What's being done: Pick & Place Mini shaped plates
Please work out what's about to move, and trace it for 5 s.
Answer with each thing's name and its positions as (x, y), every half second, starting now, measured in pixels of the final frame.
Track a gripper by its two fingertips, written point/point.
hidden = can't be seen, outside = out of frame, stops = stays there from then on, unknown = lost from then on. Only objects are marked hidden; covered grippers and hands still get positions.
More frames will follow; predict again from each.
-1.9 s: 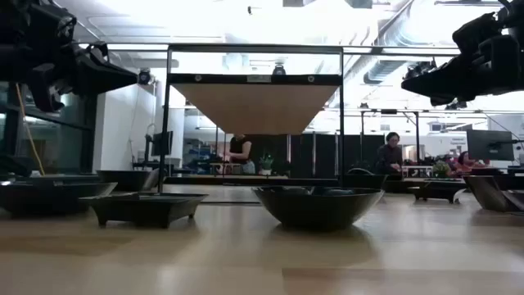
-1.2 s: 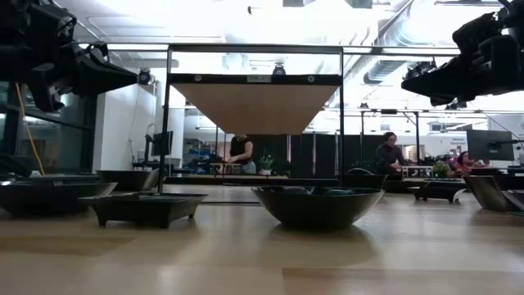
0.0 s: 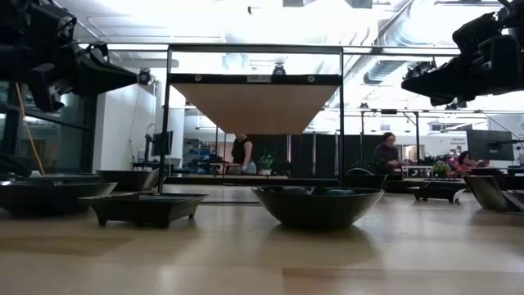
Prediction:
robot's right gripper: (401, 85)/(401, 85) (401, 85)/(401, 85) (401, 85)/(401, 85) (401, 85)/(401, 85) (384, 52)/(383, 53) (345, 64)/(345, 65) (331, 93)/(332, 94) (372, 123)/(372, 123) (393, 139)/(396, 140) (370, 157)/(376, 157) (367, 162)/(375, 161)

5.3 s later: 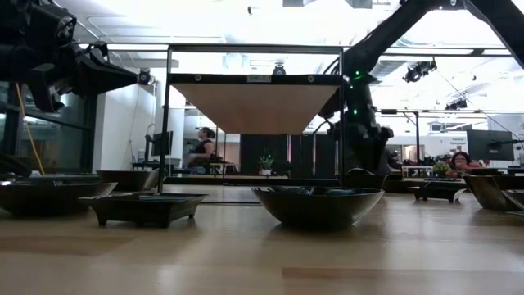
small black square dish: (388, 182) (388, 182) (388, 182) (388, 182) (388, 182) (389, 180) (389, 171) (376, 150) (350, 119) (329, 111) hidden
robot's right gripper: (369, 172)/(376, 171) (370, 179)/(378, 177) (373, 181)/(379, 180) (375, 181)/(378, 180) (376, 181)/(376, 181) (377, 177)/(378, 177) (378, 170)/(378, 170) (367, 145)/(367, 145) (344, 111)/(344, 111) (322, 101)/(322, 101) (294, 92)/(294, 92)

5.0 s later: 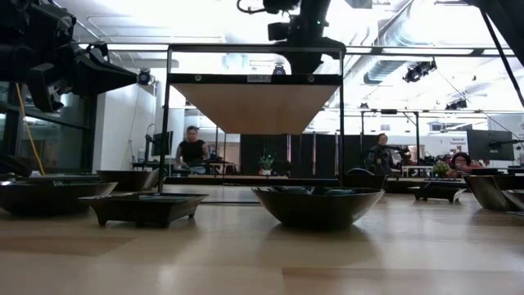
robot's right gripper: (294, 92)/(294, 92) (280, 96)/(280, 96) (274, 105)/(274, 105) (277, 108)/(277, 108) (278, 109)/(277, 108) (280, 104)/(276, 101) (297, 88)/(295, 87) (326, 84)/(329, 87) (366, 105)/(371, 108) (391, 151)/(401, 151) (382, 168)/(393, 169)

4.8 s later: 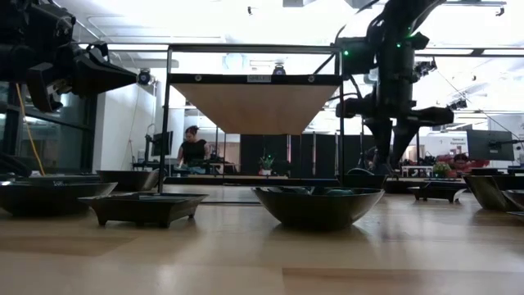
black flared mini plate: (365, 184) (365, 184) (365, 184) (365, 184) (365, 184) (365, 183) (366, 179) (367, 176) (345, 144) (318, 105) (294, 74)
robot's right gripper: (383, 164)/(392, 165) (376, 171)/(395, 173) (376, 178)/(397, 180) (378, 182)/(395, 184) (376, 187)/(392, 188) (376, 186)/(392, 188) (381, 186)/(387, 187) (387, 177)/(387, 177) (377, 129)/(377, 129) (345, 85)/(345, 85) (306, 76)/(306, 76)

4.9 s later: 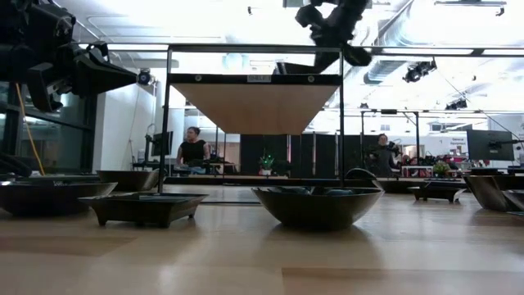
black flared mini plate: (296, 74) (284, 76) (272, 77) hidden hidden hidden hidden hidden hidden hidden hidden
robot's right gripper: (312, 75)/(312, 75) (291, 79)/(291, 80) (284, 79)/(284, 79) (281, 93)/(281, 93) (279, 100)/(279, 100) (279, 99)/(279, 100) (282, 101)/(284, 102) (309, 86)/(312, 88) (344, 85)/(346, 86) (386, 120)/(390, 121) (404, 160)/(410, 158)

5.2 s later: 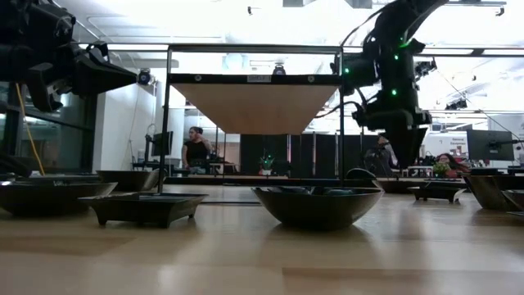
shallow black mini bowl: (399, 187) (399, 187) (399, 187) (399, 187) (399, 187) (398, 186) (396, 178) (382, 146) (361, 102) (317, 83) (282, 85)
robot's right gripper: (405, 170)/(411, 167) (404, 179)/(404, 172) (397, 193)/(397, 185) (395, 195)/(395, 188) (396, 194)/(396, 188) (397, 193)/(397, 192) (396, 184)/(396, 184) (395, 144)/(395, 144) (366, 95)/(366, 95) (326, 83)/(326, 82) (282, 86)/(282, 86)

